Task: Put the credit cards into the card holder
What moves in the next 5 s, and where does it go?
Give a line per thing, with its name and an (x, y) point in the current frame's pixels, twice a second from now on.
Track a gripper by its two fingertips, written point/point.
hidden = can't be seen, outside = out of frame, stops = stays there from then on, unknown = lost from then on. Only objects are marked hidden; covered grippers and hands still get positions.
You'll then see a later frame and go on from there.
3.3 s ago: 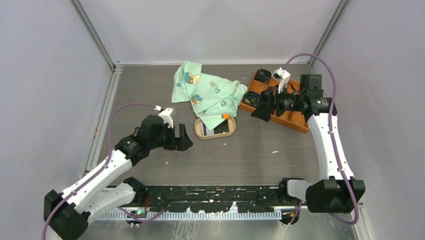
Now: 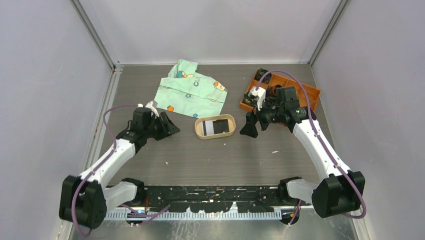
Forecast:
black card holder: hidden (159, 129) (159, 129) (159, 129) (165, 130) (186, 138) (203, 144) (221, 150) (232, 154) (230, 150) (228, 145)
robot's left gripper: (171, 133)/(179, 130) (163, 122)/(174, 123) (164, 123)/(173, 126) (167, 127)/(170, 128) (170, 125)/(170, 125) (187, 137)/(188, 137) (213, 147)/(213, 147) (226, 150)/(227, 150) (231, 150)/(231, 150) (208, 135)/(214, 141) (206, 139)/(214, 143)
robot's right gripper: (241, 132)/(249, 119) (241, 132)/(250, 120) (241, 132)/(250, 121) (241, 133)/(249, 121) (240, 134)/(248, 123) (230, 140)/(234, 129) (231, 157)/(230, 140) (236, 160)/(233, 141) (233, 157)/(232, 153) (232, 152)/(232, 150) (229, 136)/(230, 135)

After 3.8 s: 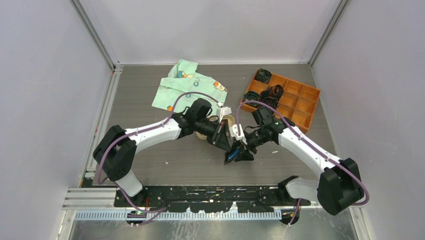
black card holder: (232, 154) (231, 151) (229, 147) (227, 142) stops
robot's left gripper: (231, 150)/(231, 150) (219, 141)/(223, 144) (203, 137)/(210, 141) (222, 139)/(230, 142) (219, 139)/(227, 141) (222, 138)/(226, 139) (220, 138)/(221, 138) (213, 139)/(214, 139) (218, 138)/(227, 142) (217, 136)/(226, 140) (222, 138)/(223, 139)
robot's right gripper: (235, 160)/(231, 148) (234, 156)/(233, 153) (229, 140)/(230, 138) (228, 137)/(229, 136) stops

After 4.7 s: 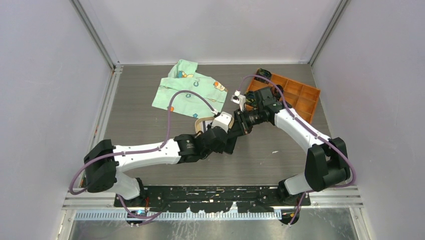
black card holder: (227, 141) (227, 140) (227, 139) (229, 146) (233, 157) (234, 160) (234, 160) (234, 160) (230, 162) (224, 164) (219, 166)
robot's left gripper: (219, 137)/(225, 140) (222, 137)/(222, 137) (215, 134)/(215, 135) (198, 137)/(207, 141) (203, 147)/(214, 159) (217, 148)/(226, 160) (223, 157)/(227, 163) (225, 159)/(225, 159) (224, 163)/(225, 163) (218, 167)/(218, 167) (201, 174)/(202, 174)
robot's right gripper: (228, 137)/(229, 136) (228, 135)/(228, 134) (227, 135)/(228, 134) (230, 141)/(230, 140) (236, 156)/(235, 154) (237, 158)/(236, 156) (237, 158)/(236, 156) (237, 158)/(236, 156) (237, 151)/(238, 139) (233, 152)/(235, 140) (227, 157)/(229, 149)

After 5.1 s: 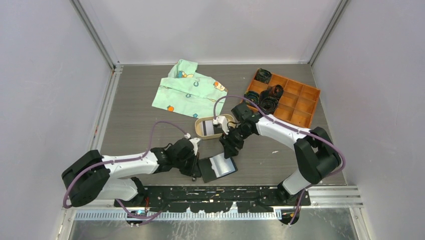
black card holder: (218, 167) (226, 155) (226, 154) (226, 154) (226, 154) (225, 154) (225, 154) (224, 153) (223, 152) stops
robot's left gripper: (199, 174)/(200, 174) (209, 160)/(210, 160) (203, 158)/(208, 159) (202, 152)/(206, 153) (201, 155)/(205, 156) (216, 159)/(222, 168) (232, 152)/(237, 162) (231, 152)/(235, 161) (229, 153)/(233, 159) (230, 154)/(231, 156) (229, 155)/(229, 155)
robot's right gripper: (225, 157)/(228, 150) (224, 153)/(229, 147) (230, 150)/(235, 146) (227, 152)/(230, 150) (219, 153)/(222, 151) (235, 134)/(239, 131) (235, 135)/(239, 132) (235, 136)/(239, 133) (235, 136)/(239, 133) (234, 139)/(237, 136) (230, 145)/(234, 143)

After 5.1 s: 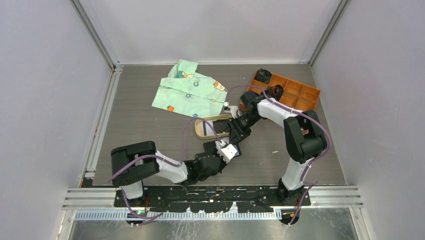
robot's left gripper: (229, 155)/(229, 155) (228, 153)/(230, 155) (229, 151)/(234, 158) (227, 150)/(232, 156) (230, 151)/(230, 152) (228, 152)/(229, 152) (227, 151)/(229, 153) (218, 150)/(223, 154) (196, 154)/(199, 155) (192, 154)/(194, 155) (201, 155)/(202, 156)
robot's right gripper: (230, 146)/(234, 144) (231, 147)/(236, 145) (231, 147)/(236, 145) (231, 147)/(236, 145) (237, 144)/(239, 143) (235, 147)/(236, 146) (229, 149)/(231, 148) (227, 148)/(229, 147) (217, 149)/(219, 148) (205, 150)/(207, 149) (208, 155)/(210, 153)

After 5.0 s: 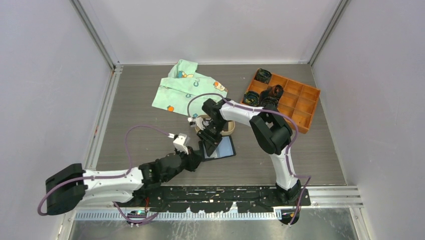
robot's left gripper: (202, 155)/(203, 155) (208, 147)/(209, 147) (194, 131)/(203, 131) (187, 123)/(196, 122) (191, 129)/(197, 127) (195, 128)/(198, 127) (197, 130)/(198, 129) stops
robot's right gripper: (209, 155)/(210, 153) (214, 145)/(216, 143) (225, 123)/(228, 120) (213, 115)/(223, 111) (206, 121)/(214, 120) (206, 122)/(214, 122) (203, 121)/(210, 124) (201, 117)/(206, 120) (199, 122)/(203, 123) (201, 124)/(205, 124) (205, 126)/(209, 126)

